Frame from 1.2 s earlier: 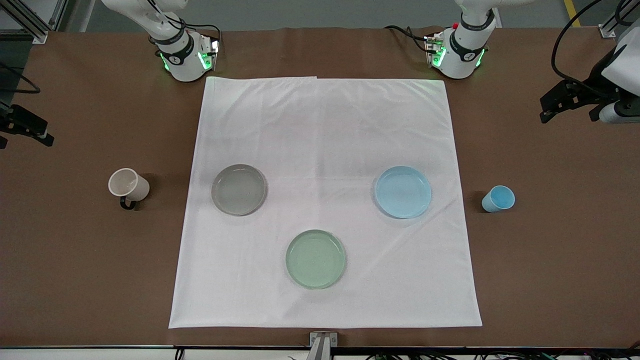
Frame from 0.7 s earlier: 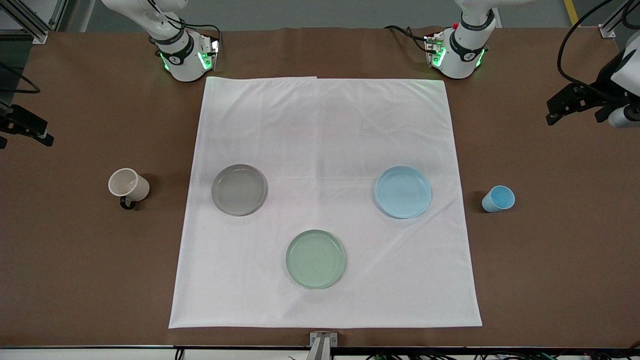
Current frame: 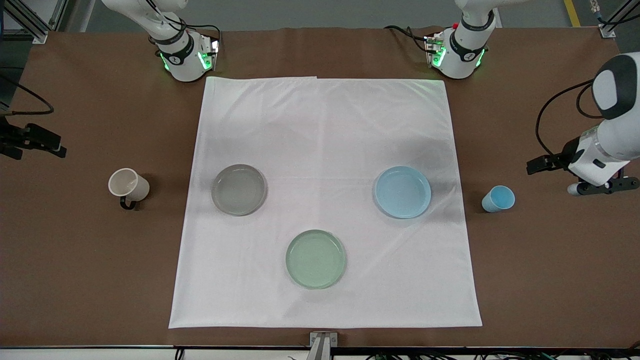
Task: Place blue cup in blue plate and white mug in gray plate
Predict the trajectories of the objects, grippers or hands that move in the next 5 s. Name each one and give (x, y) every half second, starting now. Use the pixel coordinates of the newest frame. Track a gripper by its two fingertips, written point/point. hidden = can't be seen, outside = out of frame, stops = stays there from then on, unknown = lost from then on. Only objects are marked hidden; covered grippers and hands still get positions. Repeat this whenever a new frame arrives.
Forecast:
blue cup: (498, 199) (498, 199) (487, 197) (476, 194) (452, 189) (415, 182) (408, 184) stops
white mug with black handle: (129, 187) (129, 187) (129, 187) (129, 187) (129, 187) (129, 187) (129, 184) (150, 179) (209, 176) (236, 179) (236, 183)
robot's left gripper: (530, 172)/(562, 168) (508, 187)/(532, 184) (500, 200)/(512, 198) (505, 202)/(506, 202) (455, 189)/(456, 189) (416, 181)/(418, 180) (412, 193)/(429, 186) (465, 198)/(496, 186) (538, 179)/(578, 170) (560, 129)/(606, 123) (539, 112)/(582, 109)
robot's right gripper: (23, 156)/(64, 154) (54, 196)/(88, 192) (90, 208)/(119, 204) (105, 208)/(132, 204) (116, 210)/(133, 207) (121, 209)/(131, 207) (126, 206)/(131, 205) (141, 202)/(147, 202) (212, 198)/(218, 198) (232, 203)/(237, 203) (230, 206)/(236, 206)

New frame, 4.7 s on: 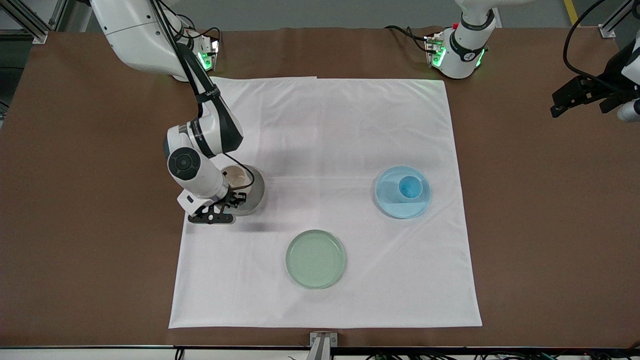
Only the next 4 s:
robot's left gripper: (555, 115)/(600, 111) (528, 112)/(570, 109) (528, 108)/(570, 105) (530, 110)/(572, 107) (532, 111)/(574, 108) (532, 112)/(575, 108) (537, 112)/(580, 109) stops
robot's right gripper: (230, 205)/(236, 205) (229, 205)/(238, 205) (200, 184)/(229, 185) (116, 144)/(148, 144) (70, 146)/(103, 145) (16, 137)/(59, 136) (15, 146)/(60, 144) (10, 145)/(55, 144) (4, 145)/(50, 143)

